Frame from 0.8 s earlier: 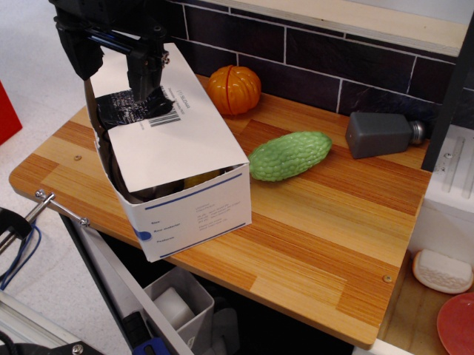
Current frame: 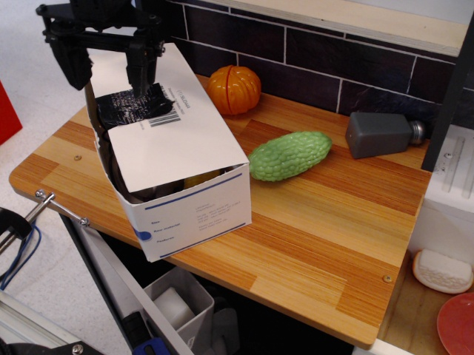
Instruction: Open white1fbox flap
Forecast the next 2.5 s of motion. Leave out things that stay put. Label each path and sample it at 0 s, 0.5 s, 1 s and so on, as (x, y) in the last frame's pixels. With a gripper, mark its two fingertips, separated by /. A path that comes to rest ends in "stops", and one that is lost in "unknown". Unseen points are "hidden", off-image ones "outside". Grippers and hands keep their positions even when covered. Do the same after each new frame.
black robot gripper: (79, 88)/(141, 95) (78, 102)/(139, 102) (76, 116)/(136, 108) (79, 120)/(139, 107) (86, 115)/(146, 102) (92, 111)/(152, 96)

